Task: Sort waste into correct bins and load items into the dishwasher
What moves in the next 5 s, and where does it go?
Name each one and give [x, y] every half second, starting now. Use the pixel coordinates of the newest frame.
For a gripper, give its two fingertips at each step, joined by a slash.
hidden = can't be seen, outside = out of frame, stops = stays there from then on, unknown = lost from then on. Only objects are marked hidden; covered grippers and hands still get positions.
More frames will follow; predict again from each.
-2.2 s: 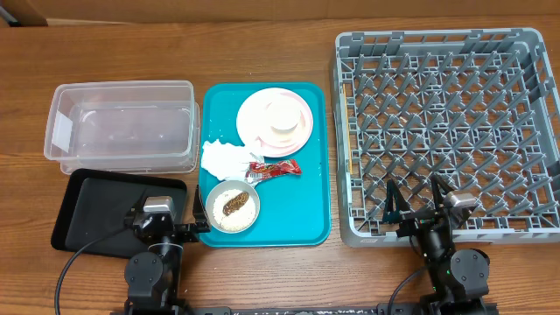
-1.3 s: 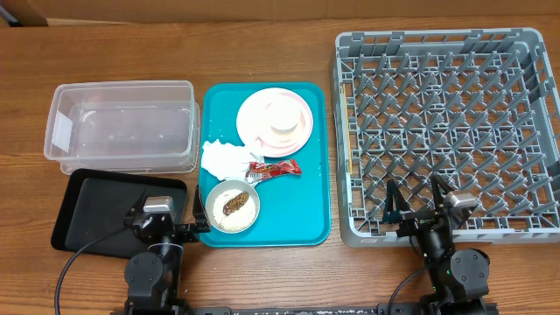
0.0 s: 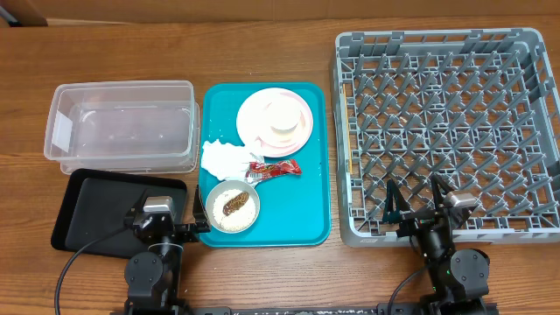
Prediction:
robot's left gripper: [150, 189]/[197, 187] [150, 189]/[197, 187] [150, 189]/[197, 187] [150, 189]/[197, 187] [150, 189]/[197, 187] [163, 191]/[209, 194] [153, 184]/[206, 190] [187, 177]/[222, 167] [239, 189]/[241, 189] [253, 207]/[264, 207] [253, 209]/[264, 209]

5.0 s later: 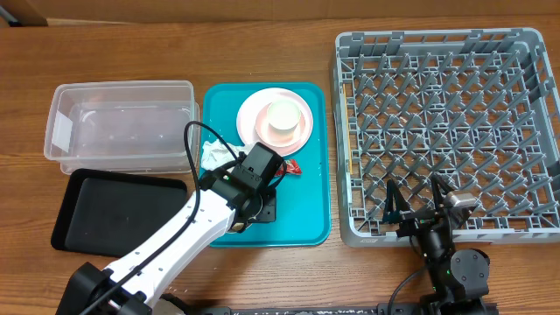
grey bowl: [233, 207] hidden hidden hidden [229, 196] [200, 188] [170, 205] [158, 211] [137, 209] [116, 207] [113, 198]
white rice: [234, 210] hidden hidden hidden hidden hidden [168, 210] [156, 220] [139, 227] [121, 234] [121, 234]
brown food piece: hidden hidden hidden hidden hidden hidden hidden [153, 216] [129, 226] [105, 235] [101, 238]
robot's left gripper: [253, 209]/[264, 209] [253, 211]/[262, 211] [254, 212]/[260, 212] [256, 211]/[256, 211] [259, 196]/[260, 196] [221, 177]/[221, 177] [198, 202]/[198, 202] [178, 197]/[179, 196] [141, 195]/[142, 195] [111, 199]/[110, 199] [105, 191]/[104, 189]

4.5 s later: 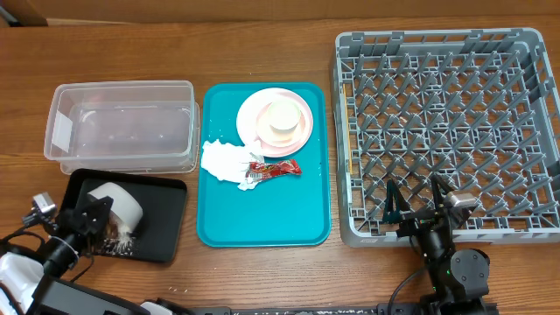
grey bowl: [116, 207] [113, 198] [113, 193] [116, 191] [118, 189] [124, 189] [130, 190] [150, 192] [191, 198] [232, 204] [244, 211]
white rice: [121, 234] [121, 234] [123, 233] [125, 231] [127, 230] [127, 229] [127, 227] [126, 226] [125, 223] stops
robot's left gripper: [111, 199]/[110, 199] [105, 191]/[104, 189] [105, 190]/[105, 190] [110, 193]/[110, 193] [105, 188]/[105, 188] [93, 198]/[93, 198] [99, 196]/[99, 196] [153, 171]/[153, 171] [236, 188]/[236, 188] [269, 203]/[269, 203] [239, 214]/[254, 215]

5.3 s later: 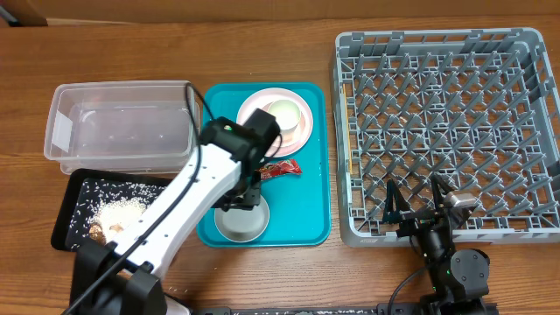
robot's left gripper: [219, 205]/[236, 205] [194, 214]/[209, 213] [183, 226]/[202, 224] [173, 232]/[188, 229] [179, 217]/[183, 217] [171, 202]/[186, 199] [207, 152]/[224, 148] [217, 145]/[235, 140] [221, 159]/[240, 155] [230, 161]/[233, 160] [228, 139]/[228, 139]

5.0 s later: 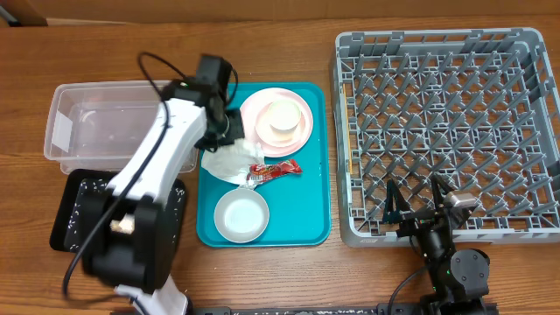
crumpled white napkin: [232, 162] [232, 160] [232, 163] [232, 165] [232, 166] [232, 165] [203, 155] [171, 144] [153, 136] [160, 142] [165, 141]
red wrapper: [275, 171] [275, 171] [275, 171] [275, 171] [274, 171] [268, 175] [262, 173] [256, 170] stops
robot's left gripper: [228, 139]/[228, 139] [219, 123]/[219, 123] [228, 159]/[229, 159] [214, 165]/[241, 159] [221, 170]/[232, 167] [227, 165]/[227, 165] [201, 123]/[201, 123] [143, 128]/[144, 127] [137, 125]/[139, 124] [143, 134]/[149, 131] [139, 143]/[157, 133]

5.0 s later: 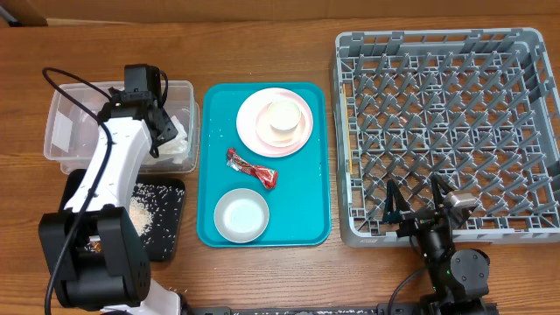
red wrapper: [252, 169] [252, 169] [252, 169] [252, 169] [247, 178] [242, 181] [238, 184] [244, 186] [250, 176] [212, 137] [156, 137]
robot's left gripper: [139, 143]/[157, 133] [166, 124]/[187, 113] [239, 144]/[259, 135] [249, 164]/[267, 157] [249, 168]/[261, 163] [231, 170]/[252, 163] [229, 170]/[249, 162] [242, 184]/[253, 179] [251, 169]/[251, 169] [221, 121]/[221, 121] [142, 126]/[143, 125]

